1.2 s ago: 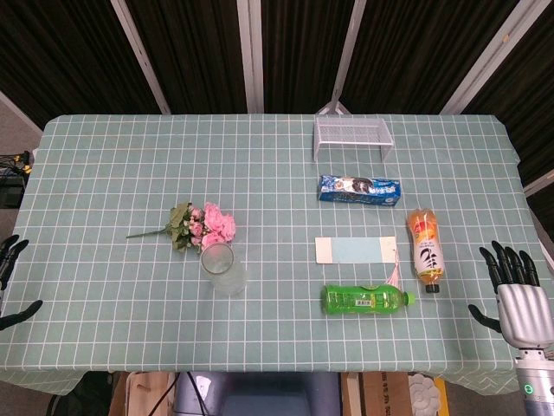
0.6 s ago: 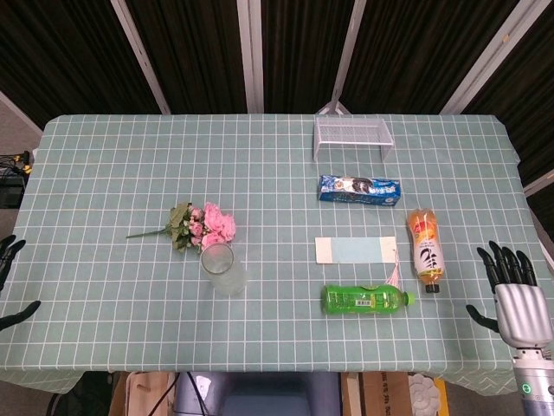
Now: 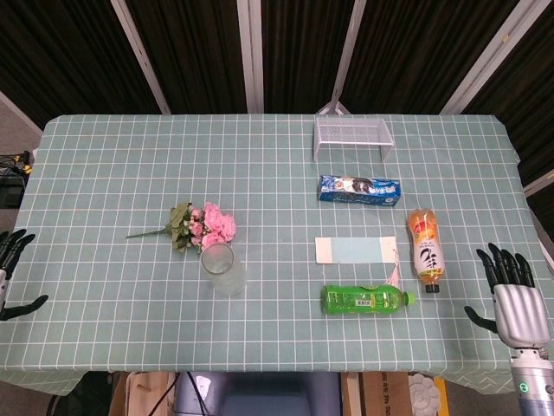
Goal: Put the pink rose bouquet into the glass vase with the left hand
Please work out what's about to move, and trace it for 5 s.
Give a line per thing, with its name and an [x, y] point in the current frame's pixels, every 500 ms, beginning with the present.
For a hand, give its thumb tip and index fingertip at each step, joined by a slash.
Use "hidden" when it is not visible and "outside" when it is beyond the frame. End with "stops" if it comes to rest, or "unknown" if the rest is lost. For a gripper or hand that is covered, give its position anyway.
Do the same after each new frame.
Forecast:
pink rose bouquet: [197, 227] [197, 227] [197, 227] [197, 227] [197, 228] [197, 231] [192, 224] [171, 200] [163, 185] [167, 184] [190, 202]
left robot hand: [47, 296]/[35, 235] [87, 271]/[87, 212] [148, 255]/[152, 200] [186, 252]/[195, 201] [197, 252]/[206, 207] [196, 248]/[203, 213] [187, 241]/[193, 206] [158, 222]/[159, 177] [156, 214]/[165, 169] [163, 218]/[182, 174] [181, 233]/[206, 189]
right robot hand: [466, 308]/[477, 250] [459, 309]/[468, 251] [460, 307]/[471, 250] [462, 306]/[474, 250] [464, 306]/[477, 250] [461, 306]/[474, 250] [460, 306]/[471, 250] stops

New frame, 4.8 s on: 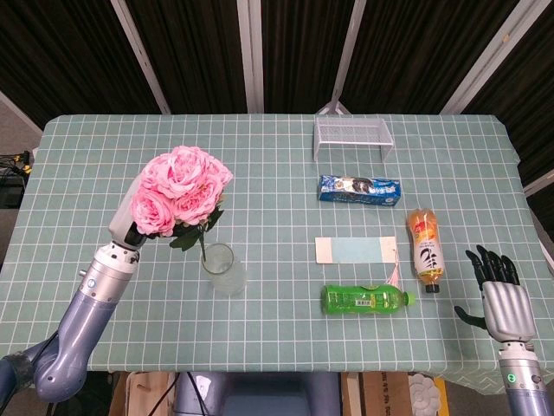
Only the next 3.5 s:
pink rose bouquet: [182, 196] [203, 212] [211, 230] [212, 245] [195, 249] [194, 258] [197, 262] [197, 262]
left robot hand: [173, 228]/[198, 185] [192, 240]/[217, 196] [202, 254]/[228, 201] [201, 265]/[241, 211] [179, 271]/[216, 209] [162, 278]/[187, 216] [124, 274]/[139, 219] [75, 297]/[74, 245]
right robot hand: [455, 307]/[467, 250] [457, 307]/[469, 250] [455, 307]/[467, 251] [452, 309]/[463, 252] [451, 309]/[461, 252] [449, 310]/[459, 253] [448, 311]/[458, 253] [447, 308]/[454, 251]

